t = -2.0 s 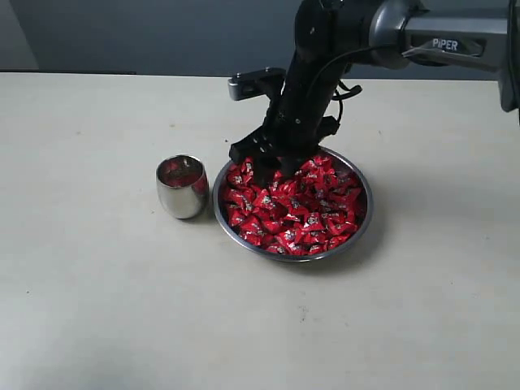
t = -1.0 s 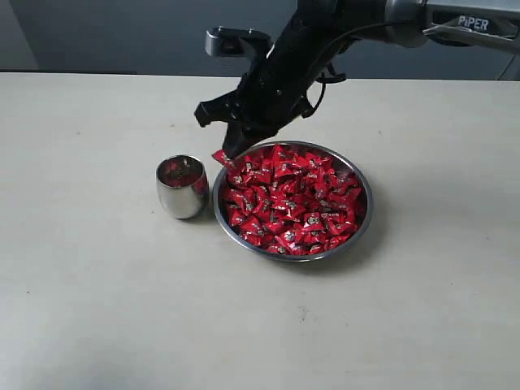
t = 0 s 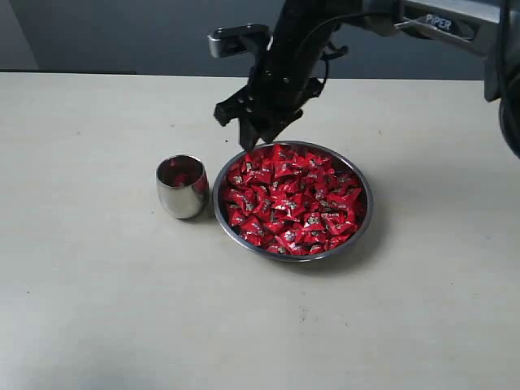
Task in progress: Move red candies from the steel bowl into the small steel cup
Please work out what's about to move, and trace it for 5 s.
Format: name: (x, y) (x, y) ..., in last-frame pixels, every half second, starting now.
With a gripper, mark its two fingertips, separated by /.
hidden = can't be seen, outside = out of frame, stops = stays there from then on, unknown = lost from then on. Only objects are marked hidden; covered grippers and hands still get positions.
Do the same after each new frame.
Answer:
red wrapped candy: (291, 206) (291, 206) (290, 208) (284, 193) (244, 184) (195, 178) (184, 178) stops
robot's right gripper: (236, 151)/(257, 144) (272, 181)/(296, 173) (267, 213)/(292, 202) (281, 203)/(282, 203) (195, 143)/(196, 143) (168, 170)/(185, 168) (219, 129)/(240, 125) (253, 161)/(272, 157) (242, 167)/(262, 166) (239, 175)/(268, 172) (241, 176)/(270, 173)

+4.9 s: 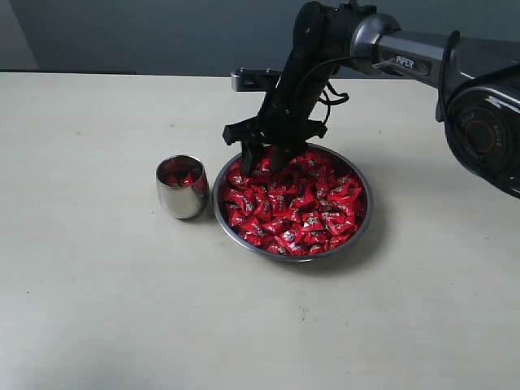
red wrapped candy: (258, 176) (259, 164) (246, 160) (214, 166) (182, 173) (183, 178) stops
red wrapped candy: (283, 170) (282, 171) (281, 171) (281, 171) (281, 171) (281, 171) (281, 171) (283, 173) (264, 156) (176, 147) (170, 167)
robot's right gripper: (241, 176)/(269, 173) (249, 181)/(258, 180) (236, 139)/(244, 138) (159, 154)/(167, 152) (164, 168)/(187, 160) (225, 131)/(247, 123) (263, 164)/(290, 156) (263, 175)/(289, 171) (275, 145)/(276, 145) (163, 143)/(164, 143) (164, 162)/(165, 162)

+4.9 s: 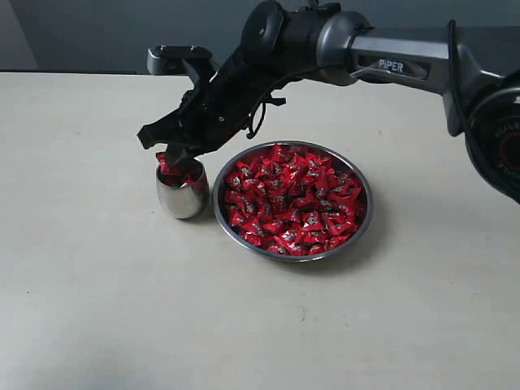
red wrapped candy: (169, 165) (175, 176) (177, 180) stops
red wrapped candy: (278, 202) (278, 202) (278, 202) (278, 202) hidden (270, 169) (229, 152) (191, 154) (185, 167) (188, 173) (188, 173)
robot's right gripper: (164, 162)/(165, 162) (168, 160)/(193, 155) (250, 150)/(273, 144) (257, 197)/(281, 193) (271, 212)/(279, 211) (271, 188)/(272, 187) (225, 153)/(226, 153) (178, 153)/(180, 153) (168, 162)/(197, 163) (224, 147)/(253, 145) (260, 183)/(289, 178)

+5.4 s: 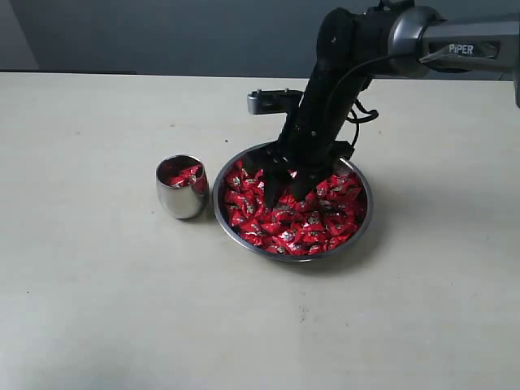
red wrapped candy: (283, 215) (283, 215) (282, 214) (282, 213) (280, 194) (223, 153) (183, 149) (179, 171) stops
robot's right gripper: (262, 206)/(290, 201) (275, 219)/(279, 219) (275, 212)/(277, 212) (255, 216)/(290, 212) (268, 210)/(280, 208) (211, 127)/(224, 127) (164, 164)/(177, 161) (186, 142)/(210, 136) (270, 173)/(298, 164) (269, 180)/(297, 172) (252, 179)/(280, 174)

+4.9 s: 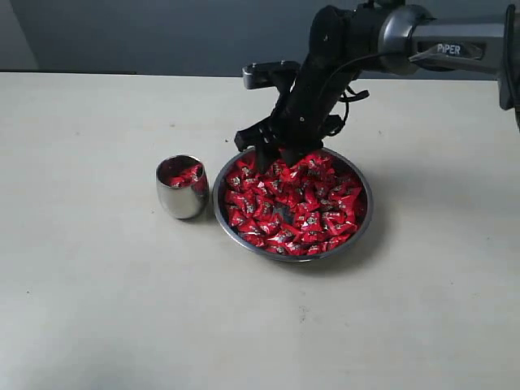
red wrapped candy: (274, 186) (275, 189) (227, 120) (173, 165) (184, 169) stops
red wrapped candy: (263, 210) (263, 210) (263, 210) (263, 210) (263, 210) (263, 210) (264, 210) (254, 176) (211, 132) (172, 150) (170, 161)
robot's right gripper: (254, 172)/(282, 167) (270, 185)/(271, 185) (225, 118)/(225, 118) (157, 164)/(173, 160) (202, 136)/(227, 128) (256, 189)/(279, 183) (248, 216)/(272, 213) (259, 197)/(270, 196) (189, 123)/(201, 123) (163, 167)/(174, 165) (210, 141)/(230, 136)

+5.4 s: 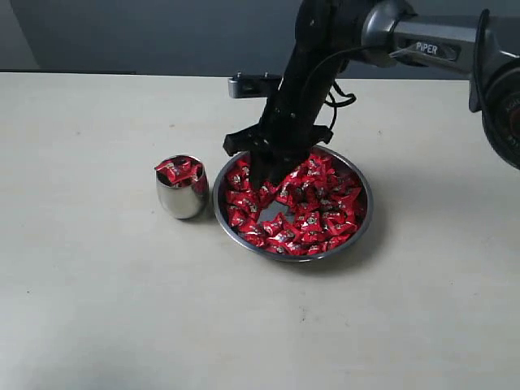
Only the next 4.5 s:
red wrapped candy: (244, 200) (244, 200) (248, 205) (251, 200) (219, 148) (184, 163) stops
robot's right gripper: (248, 190)/(267, 186) (223, 190)/(248, 185) (228, 212)/(253, 207) (234, 197)/(247, 195) (197, 146)/(211, 145) (165, 157)/(179, 157) (170, 154)/(185, 152) (188, 146)/(210, 143) (259, 162)/(280, 158) (264, 201)/(285, 196)

